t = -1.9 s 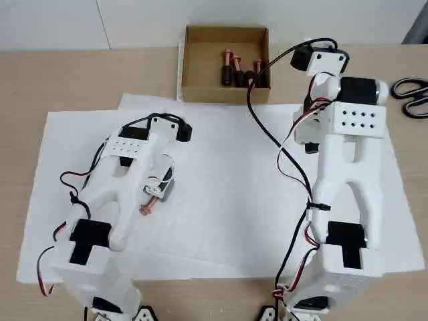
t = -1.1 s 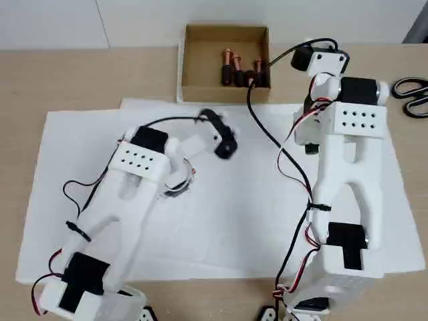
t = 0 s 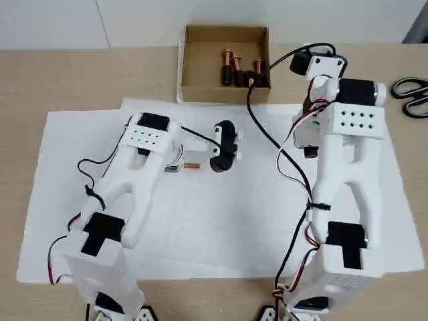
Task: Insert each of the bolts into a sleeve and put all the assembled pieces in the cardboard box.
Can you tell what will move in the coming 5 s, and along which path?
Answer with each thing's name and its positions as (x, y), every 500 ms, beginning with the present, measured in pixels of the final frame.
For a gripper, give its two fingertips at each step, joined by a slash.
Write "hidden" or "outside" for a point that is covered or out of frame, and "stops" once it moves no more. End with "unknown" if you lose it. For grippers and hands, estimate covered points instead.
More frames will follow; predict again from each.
copper bolt: (177, 165) (177, 165) (177, 165) (177, 165) (177, 165) (177, 165) (176, 167) (172, 173) (169, 180) (165, 185) (159, 184)
left gripper: (170, 161)/(170, 171) (161, 151)/(168, 156) (152, 142)/(166, 140) (150, 165)/(166, 155) (152, 170)/(169, 156) (155, 173)/(171, 158) (160, 175)/(175, 161) (161, 174)/(170, 168) (162, 177)/(172, 176) (161, 179)/(172, 182) (156, 179)/(166, 183)

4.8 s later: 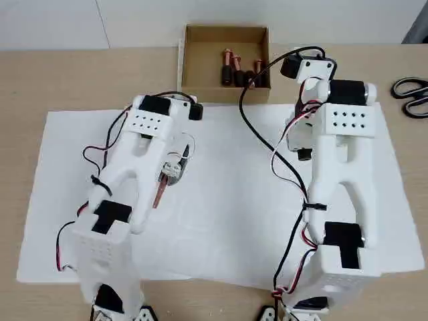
copper bolt: (163, 186) (154, 182) (146, 177) (148, 176) (148, 176) (148, 176) (147, 176) (146, 177) (139, 133) (145, 128) (151, 142)
black sleeve: (305, 151) (305, 151) (305, 151) (305, 151) (305, 151) (305, 151) (305, 151) (305, 151) (309, 133) (307, 133) (300, 156)
left gripper: (159, 181)/(170, 185) (150, 177)/(161, 180) (142, 173)/(152, 176) (143, 165)/(157, 169) (142, 163)/(158, 166) (138, 165)/(154, 168) (138, 167)/(152, 170) (142, 169)/(152, 172) (134, 123)/(146, 125) (134, 120)/(148, 121) (137, 133)/(152, 132)
right gripper: (298, 150)/(313, 150) (298, 150)/(313, 150) (298, 150)/(313, 150) (298, 150)/(313, 150) (298, 150)/(313, 150) (298, 150)/(313, 150) (298, 150)/(313, 150) (298, 150)/(313, 150) (300, 133)/(318, 132) (297, 131)/(317, 128) (265, 163)/(284, 158)

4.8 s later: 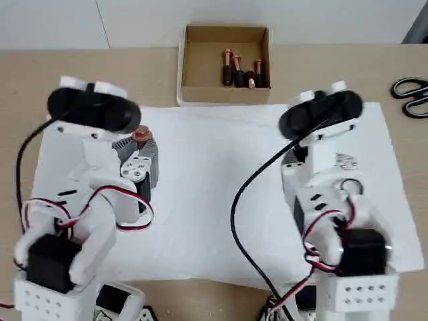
copper bolt: (148, 144) (155, 137) (168, 141) (179, 150) (191, 159) (203, 168) (204, 170) (205, 175) (208, 183) (210, 192) (211, 198)
black sleeve: (300, 156) hidden (223, 191) (221, 192) (219, 193) (217, 195) (216, 196) (214, 198) (214, 199) stops
left gripper: (134, 136)/(149, 137) (141, 127)/(156, 124) (152, 127)/(166, 124) (165, 136)/(179, 134) (178, 144)/(192, 143) (191, 152)/(205, 152) (193, 155)/(207, 155) (195, 161)/(209, 161) (197, 171)/(212, 172) (199, 181)/(214, 182) (193, 179)/(209, 199)
right gripper: (290, 151)/(310, 148) (229, 180)/(245, 173) (212, 187)/(229, 181) (210, 189)/(228, 182) (208, 192)/(226, 184) (206, 194)/(224, 186) (205, 195)/(223, 187) stops

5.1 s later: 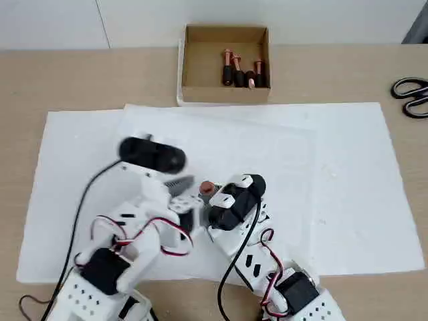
copper bolt: (211, 199) (220, 194) (274, 156) (253, 41) (217, 49) hidden (191, 72) stops
black sleeve: (213, 202) (221, 197) (274, 161) (253, 45) (217, 51) hidden (191, 80) stops
left gripper: (192, 178)/(207, 203) (98, 165)/(138, 157) (88, 196)/(128, 191) (88, 197)/(128, 192) (90, 197)/(128, 193) (90, 199)/(130, 194) (90, 199)/(130, 195) (90, 197)/(129, 193) (90, 196)/(129, 191) (90, 194)/(128, 189) (91, 186)/(129, 182)
right gripper: (203, 196)/(221, 187) (209, 189)/(228, 182) (264, 150)/(283, 148) (244, 45)/(262, 41) (209, 51)/(225, 47) (206, 59)/(231, 52) (209, 43)/(236, 36) (237, 70)/(266, 64) (265, 97)/(295, 93) (293, 124)/(324, 121) (298, 134)/(324, 132)

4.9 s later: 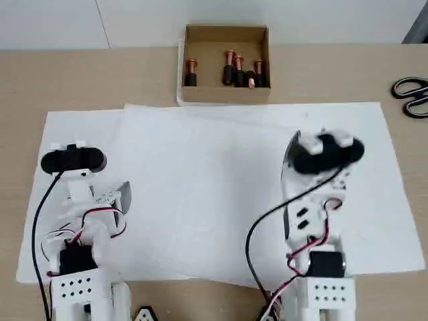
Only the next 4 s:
right gripper: (298, 131)/(324, 129) (296, 146)/(320, 144) (284, 179)/(310, 174) (283, 188)/(308, 183) (282, 191)/(308, 187) stops

